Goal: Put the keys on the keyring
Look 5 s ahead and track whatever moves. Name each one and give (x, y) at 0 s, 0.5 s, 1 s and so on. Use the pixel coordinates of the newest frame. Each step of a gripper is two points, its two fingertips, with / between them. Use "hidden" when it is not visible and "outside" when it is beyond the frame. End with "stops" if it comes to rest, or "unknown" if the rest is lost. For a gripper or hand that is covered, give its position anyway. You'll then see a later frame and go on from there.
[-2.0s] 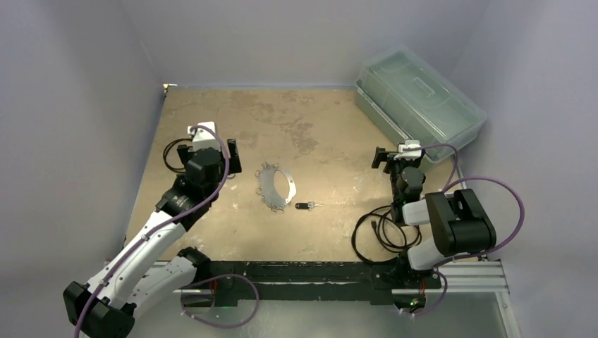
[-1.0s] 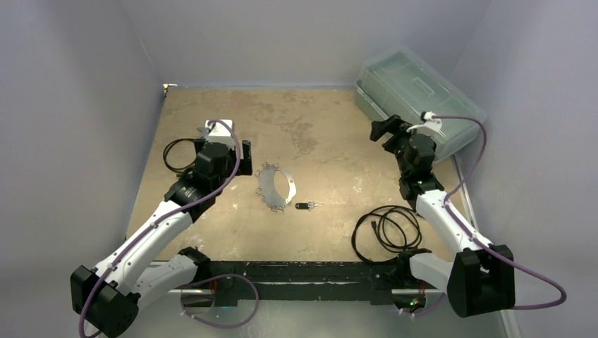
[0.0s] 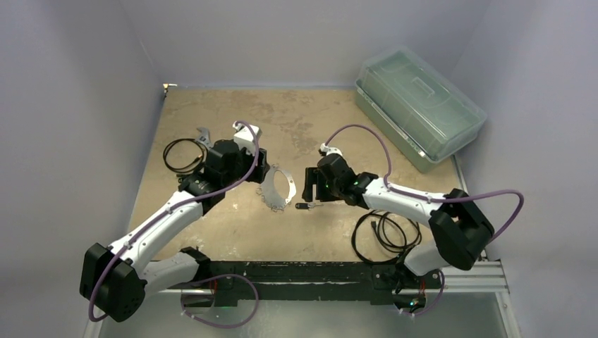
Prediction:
robot's left gripper: (253, 161)/(268, 167) (254, 158)/(269, 164) (254, 157)/(269, 163) (253, 156)/(268, 162) (236, 153)/(253, 158) (240, 155)/(255, 163) (247, 158)/(261, 167) (250, 159)/(262, 168) stops
robot's right gripper: (303, 195)/(323, 194) (305, 205)/(319, 206) (307, 208)/(316, 208) (300, 203)/(322, 201) (283, 165)/(303, 154) (281, 167)/(289, 155) (279, 165)/(284, 157) (278, 167)/(281, 161) (276, 167)/(278, 164) stops

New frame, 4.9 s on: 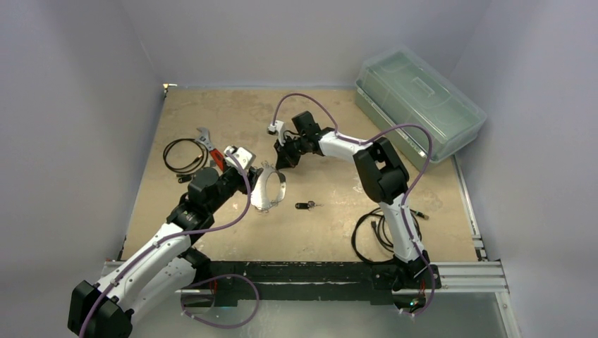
large metal keyring plate with small rings: (269, 188) (272, 180) (276, 178) (286, 178) (297, 178) (298, 180) stops
robot's left gripper: (251, 161)/(262, 168) (253, 158)/(264, 168) (260, 154)/(270, 167) (275, 151)/(280, 164) (286, 157)/(288, 168) (292, 164)/(293, 172) (293, 163)/(294, 173) (295, 166)/(295, 174) (296, 173)/(296, 176) (297, 173)/(298, 174) (296, 169)/(296, 170)
robot's right gripper: (276, 168)/(276, 168) (281, 159)/(281, 159) (287, 161)/(287, 161) (295, 163)/(295, 163) (299, 162)/(299, 162) (300, 163)/(300, 163) (298, 169)/(298, 169) (298, 172)/(298, 172) (297, 174)/(297, 174) (296, 175)/(300, 158) (305, 167)/(318, 134)

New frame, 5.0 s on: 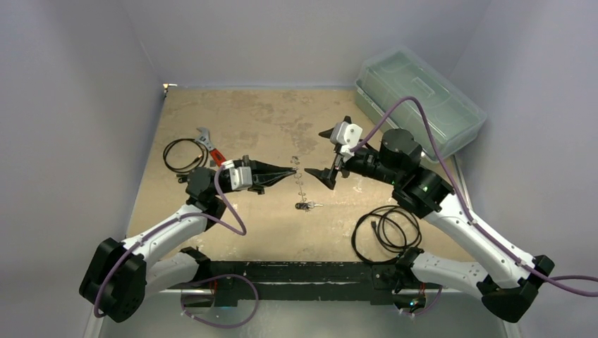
robot's left gripper: (295, 169)/(296, 170) (293, 171)/(293, 172) (293, 171)/(293, 172) (293, 171)/(293, 172) (293, 170)/(293, 172) (293, 168)/(294, 172) (286, 158)/(288, 168) (287, 162)/(288, 170) (291, 168)/(292, 176) stops
robot's right gripper: (305, 167)/(318, 134) (298, 172)/(301, 155) (297, 174)/(297, 164) (295, 173)/(295, 165) (294, 171)/(294, 168) (293, 168)/(293, 168) (295, 168)/(295, 168) (302, 168)/(302, 168) (301, 173)/(301, 173) (299, 175)/(299, 175) (298, 177)/(298, 177)

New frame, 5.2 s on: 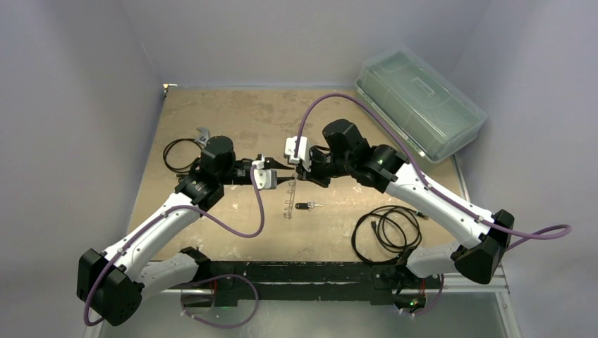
large metal keyring plate with small rings: (292, 192) (292, 192) (293, 191) (295, 190) (295, 191) (300, 190) (295, 191) (294, 191) (298, 191) (298, 190) (317, 167)
robot's left gripper: (295, 170)/(295, 177) (296, 172)/(296, 178) (296, 176)/(296, 178) (297, 171)/(298, 173) (296, 172)/(296, 173) (295, 174)/(295, 176) (295, 175)/(295, 176) (294, 174)/(294, 175) (294, 171)/(294, 175) (276, 152)/(286, 181) (274, 144)/(288, 164)
robot's right gripper: (298, 177)/(298, 177) (297, 178)/(297, 178) (295, 180)/(296, 173) (305, 184)/(316, 152) (300, 184)/(303, 167) (297, 177)/(298, 171) (295, 178)/(296, 174) (294, 177)/(294, 174) (293, 175)/(293, 175) (298, 175)/(298, 175) (313, 145)/(313, 145)

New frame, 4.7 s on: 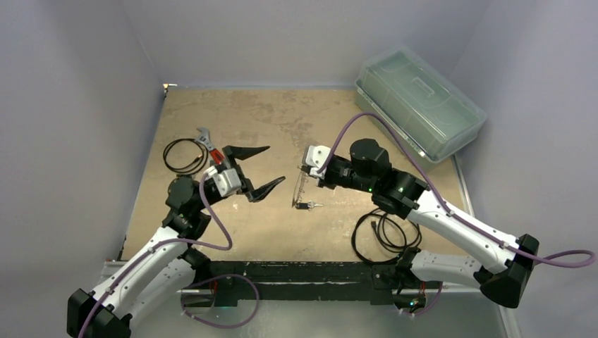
large metal keyring plate with small rings: (300, 185) (328, 154) (344, 138) (346, 140) (348, 142) (347, 142) (344, 140) (341, 140) (342, 141) (342, 141) (338, 149)
robot's left gripper: (271, 147)/(284, 175) (275, 151)/(288, 165) (293, 170)/(302, 177) (306, 198)/(314, 203) (311, 203)/(317, 208) (310, 205)/(314, 209) (312, 207)/(313, 208) (314, 207)/(315, 207) (313, 188)/(314, 188) (305, 188)/(306, 189) (297, 173)/(297, 174)
robot's right gripper: (302, 167)/(302, 167) (329, 129)/(329, 129) (354, 116)/(354, 116) (356, 118)/(356, 118) (356, 119)/(356, 119) (356, 119)/(356, 119) (356, 119)/(356, 119) (356, 119)/(356, 119) (356, 119)/(356, 119) (355, 120)/(355, 120) (348, 126)/(348, 126)

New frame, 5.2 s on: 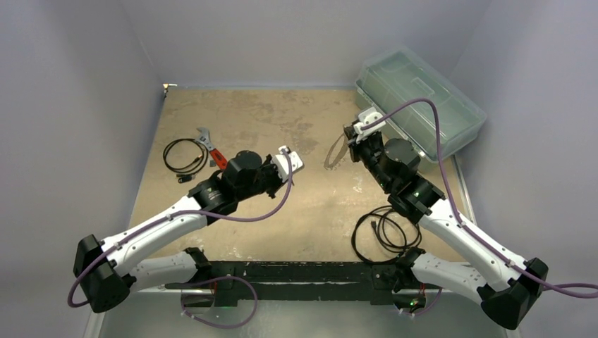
large metal keyring plate with small rings: (336, 151) (323, 159) (312, 169) (310, 182) (308, 194) (307, 200) stops
key with black fob: hidden hidden hidden hidden (291, 178) (293, 180) (296, 183) (298, 185) stops
robot's left gripper: (291, 174)/(292, 175) (287, 173)/(288, 174) (280, 172)/(281, 173) (281, 160)/(282, 161) (290, 169)/(291, 170) (293, 176)/(293, 177) (297, 179)/(297, 181) (298, 182)/(298, 183) stops
robot's right gripper: (345, 127)/(345, 127) (333, 137)/(333, 137) (321, 150)/(321, 150) (316, 162)/(316, 162) (313, 177)/(313, 177) (309, 184)/(309, 184) stops

